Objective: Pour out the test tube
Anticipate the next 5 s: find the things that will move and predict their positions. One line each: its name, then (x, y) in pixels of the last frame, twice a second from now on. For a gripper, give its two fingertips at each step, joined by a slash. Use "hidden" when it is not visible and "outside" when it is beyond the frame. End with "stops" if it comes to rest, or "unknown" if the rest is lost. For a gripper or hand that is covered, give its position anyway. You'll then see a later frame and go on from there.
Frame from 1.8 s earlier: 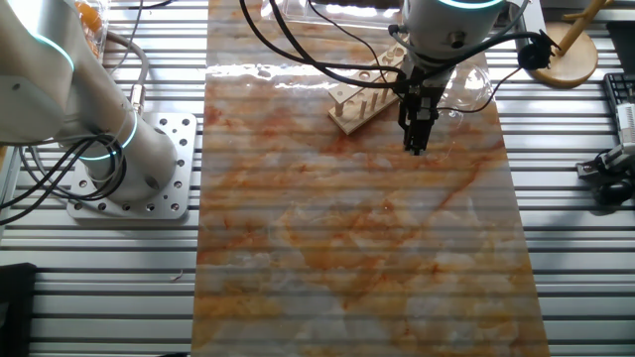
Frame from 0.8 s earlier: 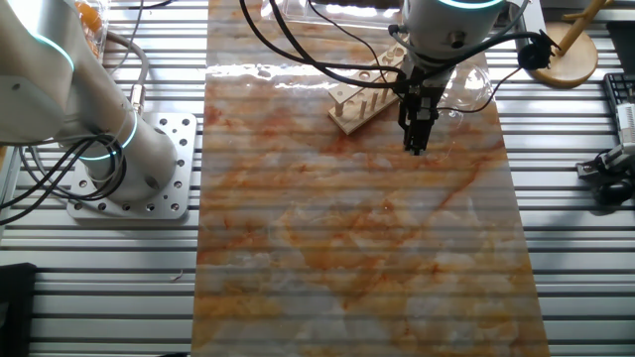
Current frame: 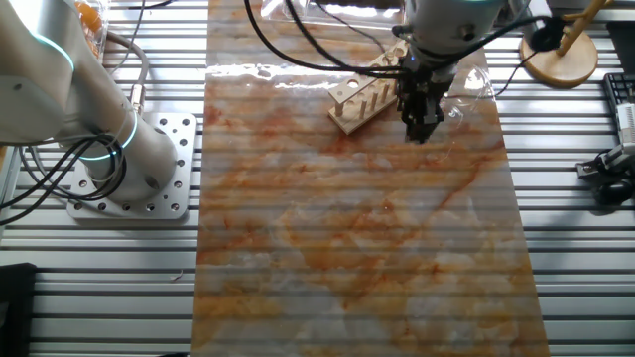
gripper: (402, 108)/(412, 141) (405, 122)/(410, 129) (408, 124)/(408, 124) (419, 114)/(419, 114) (423, 105)/(423, 105) (423, 105)/(423, 105) (426, 101)/(426, 101) stops

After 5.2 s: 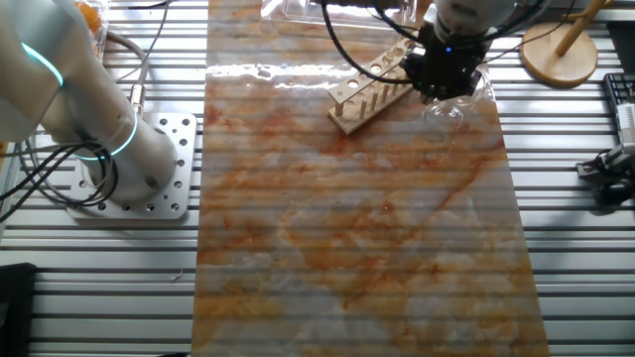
gripper: (427, 100)/(427, 100) (426, 101)/(426, 101) (418, 81)/(418, 81) (410, 57)/(410, 57) (406, 46)/(406, 46) (406, 46)/(406, 46) (396, 32)/(402, 32) (394, 12)/(405, 12) (395, 5)/(405, 5) (388, 12)/(407, 11) (384, 15)/(405, 14)

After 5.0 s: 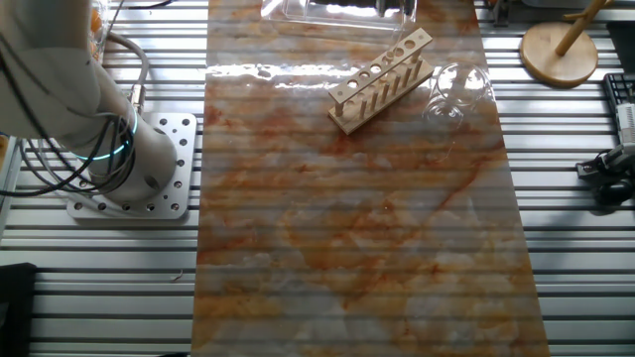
gripper: (384, 15)/(405, 14) (376, 27)/(396, 25) (373, 28)/(393, 26) (374, 32)/(394, 30) (376, 35)/(396, 33) (380, 38)/(394, 36) (383, 41)/(393, 39) (382, 44)/(396, 41) (380, 45)/(399, 41) (378, 51)/(396, 45) (379, 54)/(398, 48)

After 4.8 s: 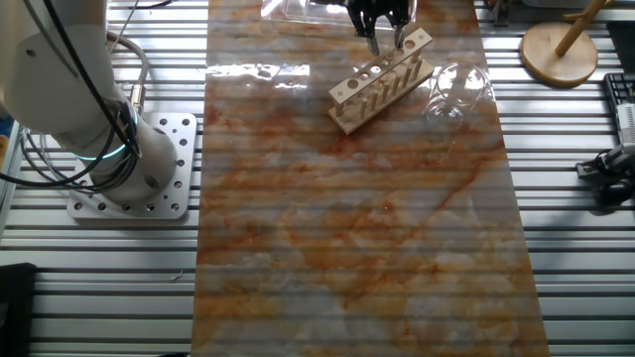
gripper: (379, 54)/(397, 48) (380, 55)/(398, 48) (384, 54)/(396, 49) (390, 54)/(399, 51) stops

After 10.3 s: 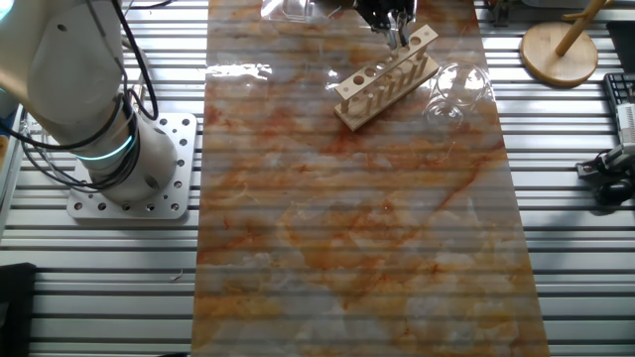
clear glass test tube: (395, 57) (399, 50) (398, 41) (400, 36) (403, 31) (407, 30) (413, 28) (418, 26) stops
gripper: (397, 46)/(404, 44) (404, 39)/(410, 37) (402, 31)/(409, 29) (404, 27)/(411, 25) (408, 20)/(415, 18) (412, 22)/(419, 19) (421, 25)/(428, 22) stops

